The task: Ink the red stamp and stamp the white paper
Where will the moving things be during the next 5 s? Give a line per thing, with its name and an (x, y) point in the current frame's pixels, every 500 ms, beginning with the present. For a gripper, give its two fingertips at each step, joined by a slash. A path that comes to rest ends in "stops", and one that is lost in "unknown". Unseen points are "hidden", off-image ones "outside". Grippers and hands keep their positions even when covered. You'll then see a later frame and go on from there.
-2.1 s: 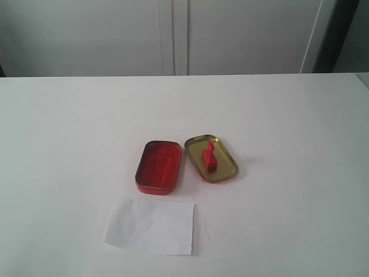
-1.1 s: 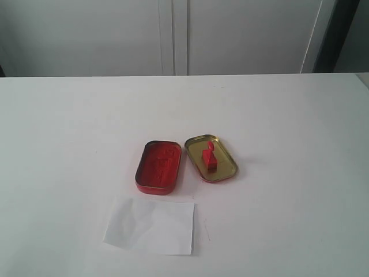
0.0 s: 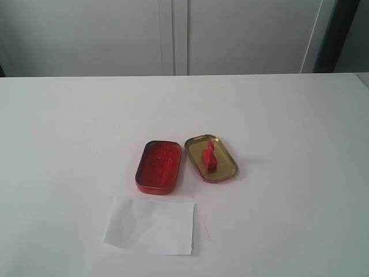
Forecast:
robot's right gripper: outside outside (340, 69)/(340, 69) (274, 79)/(274, 79) (210, 107)/(210, 107) (204, 132)/(204, 132) (204, 134)/(204, 134) (204, 137)/(206, 137) (203, 146)/(217, 143) (203, 156)/(217, 152) (208, 155)/(213, 154)

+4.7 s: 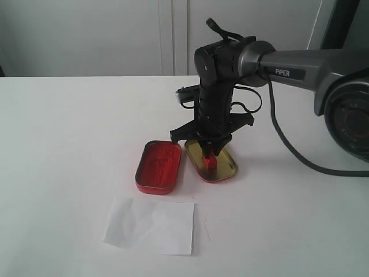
red stamp: (210, 157) (210, 151) (185, 146) (165, 145) (164, 156) (163, 164) (163, 166) (163, 166) (163, 166) (163, 166) (162, 162)
robot's right gripper: (206, 155)/(215, 153) (208, 150)/(213, 149) (192, 135)/(198, 133) (167, 145)/(172, 142) (161, 153)/(166, 151) (162, 163)/(167, 161) (163, 167)/(168, 165) (163, 167)/(168, 165) (163, 167)/(168, 165) (162, 166)/(168, 164) (160, 160)/(165, 158)

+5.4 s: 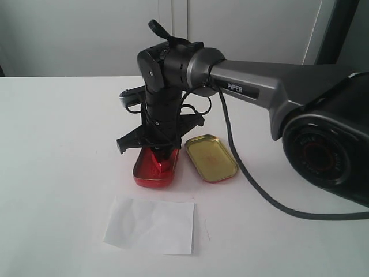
red stamp: (161, 159) (161, 154) (152, 158) (142, 166) (140, 180) (145, 198) (149, 217) (153, 221) stops
robot's right gripper: (160, 158)/(165, 156) (160, 154)/(165, 152) (160, 153)/(166, 151) (150, 161)/(155, 158) (155, 179)/(161, 175) (158, 206)/(164, 201) (147, 219)/(152, 214) (151, 215)/(156, 210) (155, 223)/(160, 219) (155, 227)/(160, 222) (155, 227)/(160, 223)

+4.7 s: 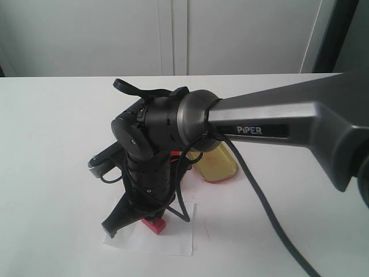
red stamp: (154, 222) (154, 222) (154, 222) (154, 222) (154, 222) (153, 221) (151, 217) (151, 197) (176, 169) (205, 167) (221, 169)
robot's right gripper: (155, 227)/(160, 222) (154, 228)/(159, 223) (154, 228)/(159, 223) (154, 228)/(159, 224) (153, 229)/(158, 224) (149, 219)/(154, 215) (149, 215)/(154, 210) (148, 195)/(154, 191) (174, 168)/(180, 164) (212, 149)/(217, 147) (223, 173)/(229, 172)

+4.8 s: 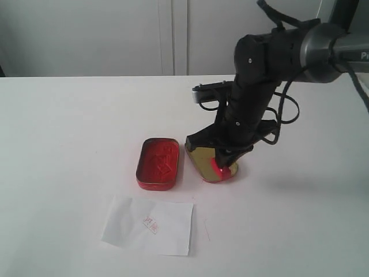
red stamp: (222, 166) (218, 174) (215, 183) (212, 190) (211, 195) (212, 198) (214, 198) stops
robot's right gripper: (218, 164)/(224, 163) (221, 179)/(227, 179) (211, 196)/(216, 197) (206, 186)/(211, 188) (204, 195)/(209, 198) (204, 191)/(217, 199) (207, 188)/(223, 197) (223, 180)/(239, 189) (237, 184)/(237, 184) (279, 183)/(279, 183) (308, 176)/(308, 176)

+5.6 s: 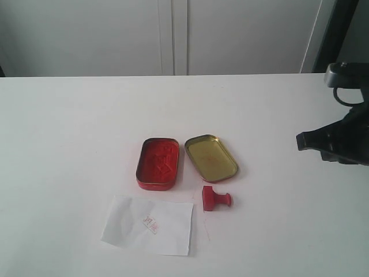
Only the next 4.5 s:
robot's right gripper: (324, 155)/(324, 155) (355, 128)/(355, 128) outside outside outside outside outside outside outside outside

